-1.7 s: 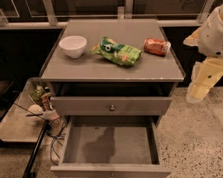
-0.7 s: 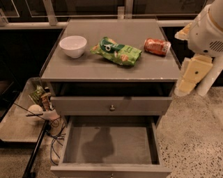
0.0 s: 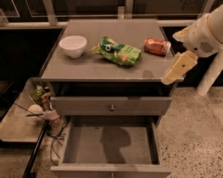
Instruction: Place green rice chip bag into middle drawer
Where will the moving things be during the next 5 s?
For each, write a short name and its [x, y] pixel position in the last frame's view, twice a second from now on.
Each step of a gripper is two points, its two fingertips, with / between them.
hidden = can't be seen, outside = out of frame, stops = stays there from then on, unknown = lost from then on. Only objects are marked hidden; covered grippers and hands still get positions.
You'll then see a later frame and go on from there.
robot gripper: [165, 82]/[173, 36] [164, 82]/[173, 37] [155, 80]/[161, 35] [142, 78]/[144, 32] [132, 75]/[134, 30] [123, 71]/[126, 29] [114, 67]/[118, 28] [112, 68]/[118, 33] [112, 65]/[117, 39] [112, 61]/[115, 44] [111, 58]/[114, 46]

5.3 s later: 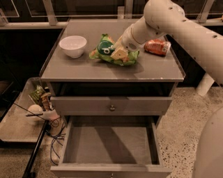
green rice chip bag: [114, 52] [114, 51] [117, 46] [121, 40] [126, 36] [134, 43] [141, 56] [136, 82] [132, 106] [127, 111] [126, 113]
robot gripper: [111, 56]/[114, 47] [111, 54]/[114, 46] [115, 47]/[117, 39] [120, 39]/[122, 30] [126, 34]/[129, 25] [133, 41]/[137, 31] [139, 52]/[144, 43] [135, 80]/[140, 72] [132, 104]/[135, 97] [128, 110]/[131, 104] [127, 113]/[130, 106]

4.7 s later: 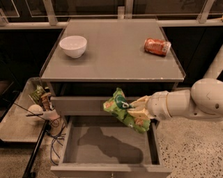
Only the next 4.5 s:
green rice chip bag: [126, 112] [126, 114] [127, 122] [128, 132] [128, 137] [127, 136] [125, 134] [121, 137] [119, 139] [119, 139]
robot gripper: [128, 111]/[130, 104] [127, 114]/[130, 107] [128, 121]/[130, 115] [128, 131]/[131, 125] [129, 137]/[131, 132] [128, 136]/[130, 131] [126, 135]/[129, 130] [122, 139]/[124, 134] [120, 142]/[122, 137] [120, 142]/[122, 138]

